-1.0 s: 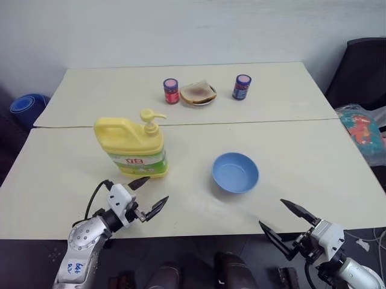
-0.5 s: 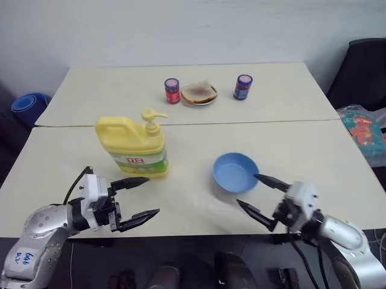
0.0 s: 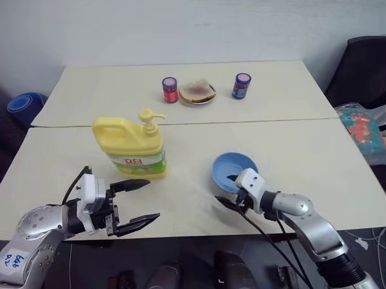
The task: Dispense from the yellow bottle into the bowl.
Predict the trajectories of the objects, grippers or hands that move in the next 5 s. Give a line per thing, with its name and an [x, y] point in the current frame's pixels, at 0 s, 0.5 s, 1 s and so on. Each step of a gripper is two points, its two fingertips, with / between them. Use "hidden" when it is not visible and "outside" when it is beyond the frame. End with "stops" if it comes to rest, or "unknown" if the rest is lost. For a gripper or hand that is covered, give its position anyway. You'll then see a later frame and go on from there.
blue bowl: [235, 173] [227, 166] [219, 153] [211, 148] [224, 159] [229, 163] [226, 163] [227, 163] [204, 135] [178, 119] [167, 119]
yellow pump bottle: [133, 146] [133, 146] [129, 146] [125, 145] [126, 145] [129, 144] [126, 144] [126, 144] [126, 144] [123, 145] [121, 146]
left gripper: [151, 181]/[160, 214] [125, 155]/[141, 182] [123, 113]/[131, 130] [135, 87]/[138, 93] [145, 133]/[150, 147] [154, 172]/[164, 202] [159, 174]/[167, 207] [154, 173]/[162, 205] [130, 106]/[133, 115] [140, 94]/[142, 98] [144, 96]/[145, 99]
right gripper: [227, 177]/[214, 196] [219, 178]/[215, 182] [218, 167]/[214, 172] [215, 161]/[213, 168] [228, 167]/[224, 181] [233, 163]/[229, 191] [226, 170]/[223, 195] [221, 178]/[218, 184] [204, 152]/[201, 159] [181, 137]/[179, 145] [171, 136]/[170, 146]

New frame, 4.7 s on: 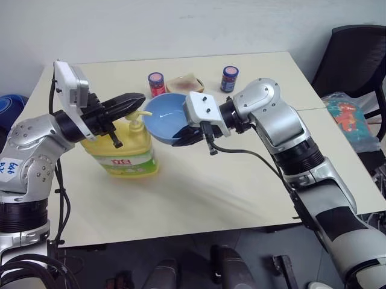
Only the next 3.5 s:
blue bowl: [169, 119] [166, 119] [164, 120] [165, 123] [186, 130] [239, 146] [245, 149] [254, 151]
yellow pump bottle: [122, 145] [120, 147] [119, 148] [121, 150] [121, 150] [118, 150] [124, 148] [133, 146]
left gripper: [144, 94]/[145, 98] [144, 97]/[145, 100] [143, 100]/[145, 103] [143, 103]/[145, 106] [129, 114]/[131, 117] [96, 137]/[97, 140] [97, 163]/[104, 171] [90, 192]/[110, 211]
right gripper: [173, 137]/[171, 146] [170, 136]/[169, 146] [168, 136]/[167, 147] [169, 138]/[167, 148] [188, 145]/[186, 154] [235, 158]/[232, 164] [237, 155]/[234, 166] [258, 170]/[252, 197]

